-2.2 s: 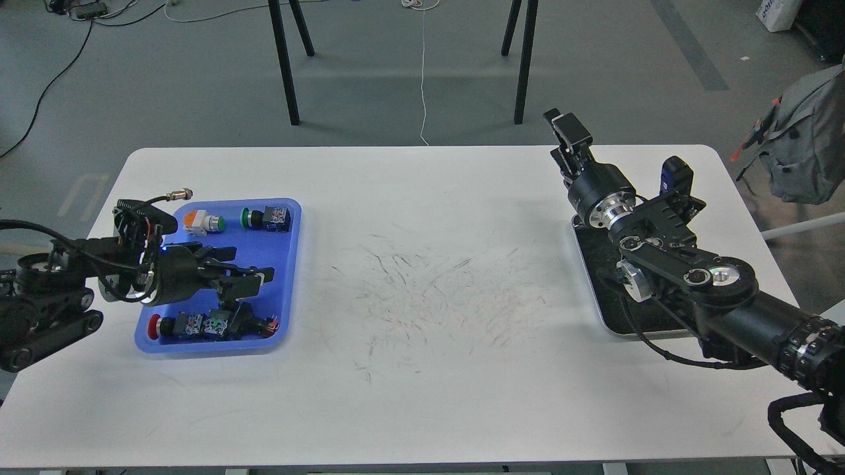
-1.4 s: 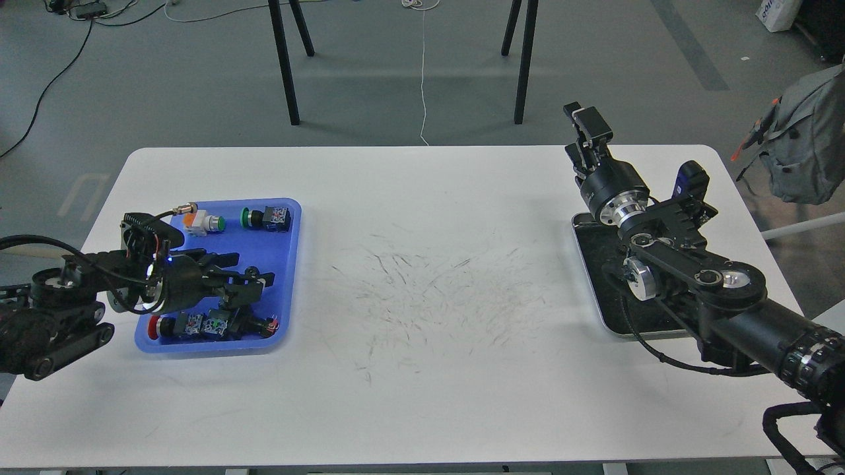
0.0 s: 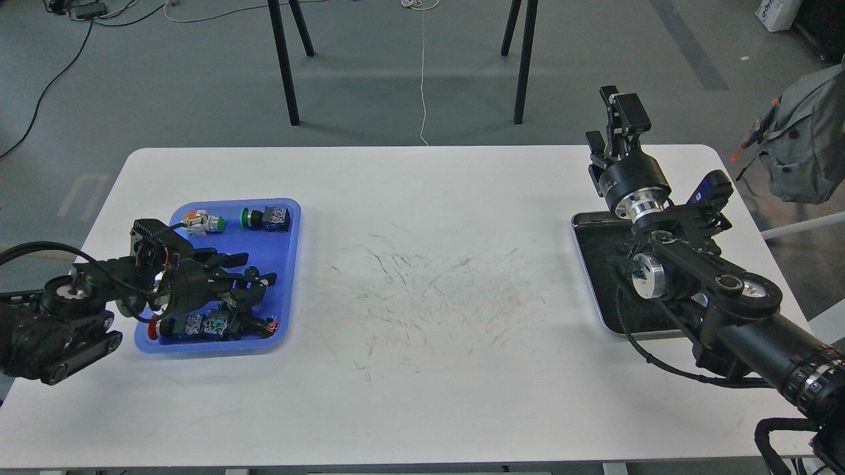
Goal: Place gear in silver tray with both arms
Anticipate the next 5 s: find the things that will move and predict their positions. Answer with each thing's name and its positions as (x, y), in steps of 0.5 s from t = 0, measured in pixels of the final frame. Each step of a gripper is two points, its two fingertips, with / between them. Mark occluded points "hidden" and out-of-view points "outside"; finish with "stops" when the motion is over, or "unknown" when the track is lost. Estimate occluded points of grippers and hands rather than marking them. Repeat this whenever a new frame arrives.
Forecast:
small black gear: (251, 273) (251, 273) (248, 271) (258, 239) (282, 183) (375, 218) (466, 270) (480, 292) (481, 296) stops
robot's left gripper: (273, 279)/(248, 260) (268, 276)/(253, 264) (259, 273)/(251, 268) (246, 257)/(241, 253) (298, 183)/(294, 180) (430, 220)/(427, 216) (513, 293)/(511, 288) (486, 293)/(482, 288) (492, 299)/(486, 291) (497, 302)/(486, 287) (514, 271)/(495, 253)
robot's right gripper: (603, 89)/(589, 130) (602, 89)/(588, 130) (602, 91)/(588, 131) (603, 91)/(589, 132) (603, 89)/(590, 130) (596, 86)/(585, 127) (600, 76)/(587, 119) (612, 67)/(596, 111) stops

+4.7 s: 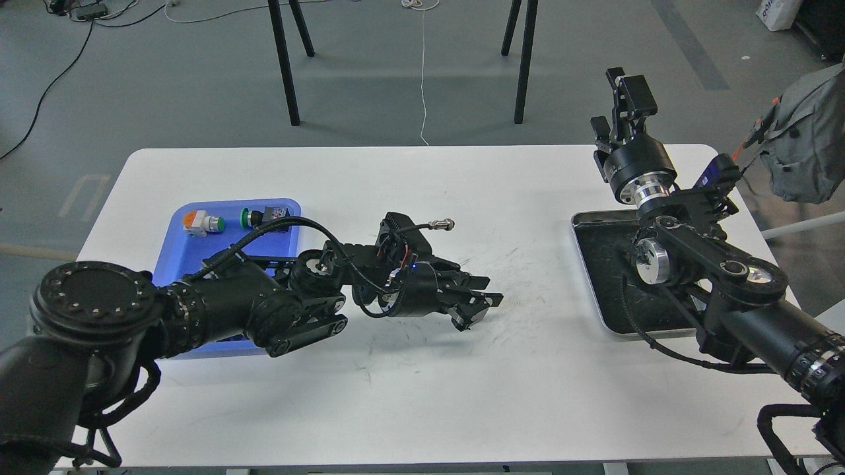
robot's left gripper: (500, 301)/(486, 284) (527, 231)/(503, 215) (432, 81)/(398, 96) (319, 46)/(309, 89) (284, 61)/(290, 112) (257, 55)/(273, 110) (242, 53)/(266, 108) (236, 50)/(264, 105) (222, 57)/(252, 111) stops
robot's right gripper: (610, 71)/(594, 115) (615, 65)/(600, 110) (612, 61)/(600, 106) (572, 78)/(574, 120) (503, 148)/(526, 172) (487, 214)/(520, 214) (483, 264)/(514, 245) (470, 302)/(497, 272) (474, 312)/(498, 281) (471, 313)/(491, 284) (468, 312)/(483, 291)

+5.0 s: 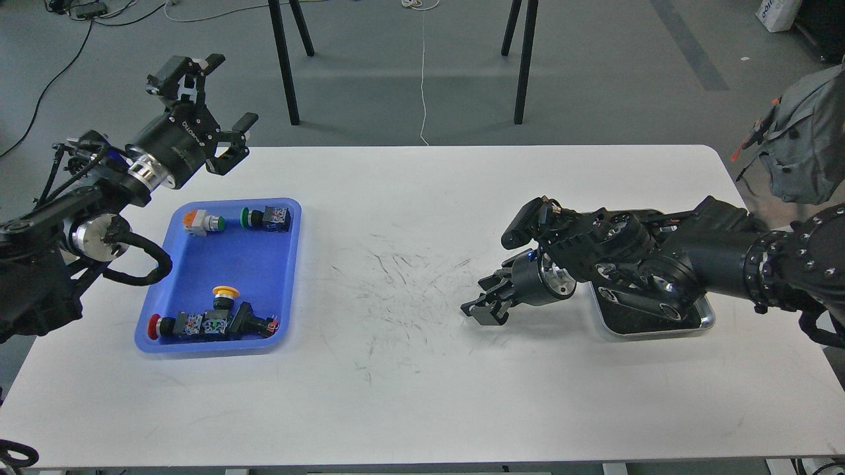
small black gear: (482, 301) (482, 301) (485, 299) (491, 282) (499, 240) (547, 233) (598, 254) (649, 275) (654, 278) (663, 290) (664, 292)
robot's left gripper: (217, 60)/(248, 113) (217, 61)/(248, 114) (217, 61)/(248, 115) (219, 65)/(249, 118) (225, 68)/(255, 121) (245, 77)/(274, 128) (248, 79)/(277, 129) (249, 79)/(277, 130) (248, 79)/(277, 130) (249, 80)/(277, 130) (250, 72)/(278, 123)
robot's right gripper: (468, 312)/(482, 291) (470, 310)/(481, 293) (483, 309)/(489, 299) (488, 303)/(488, 302) (489, 247)/(490, 246) (565, 225)/(566, 224) (638, 263)/(639, 262) (644, 280)/(646, 280) (633, 278)/(653, 270) (613, 231)/(641, 224) (589, 118)/(611, 141)

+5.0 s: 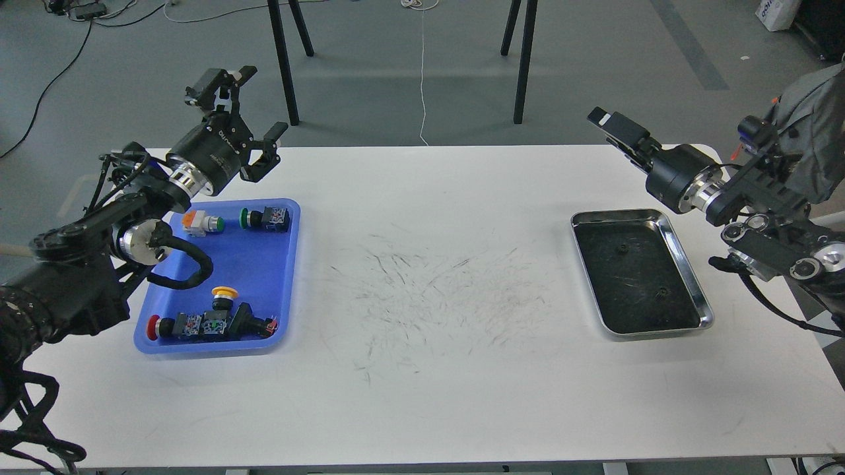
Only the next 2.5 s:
robot's left gripper: (250, 72)/(279, 123) (255, 62)/(287, 113) (254, 64)/(285, 115) (235, 78)/(264, 130) (217, 66)/(251, 117) (234, 68)/(266, 119)
robot's right gripper: (591, 114)/(612, 139) (598, 92)/(589, 138) (602, 97)/(578, 145) (571, 92)/(545, 142) (568, 89)/(538, 142) (588, 110)/(558, 160)

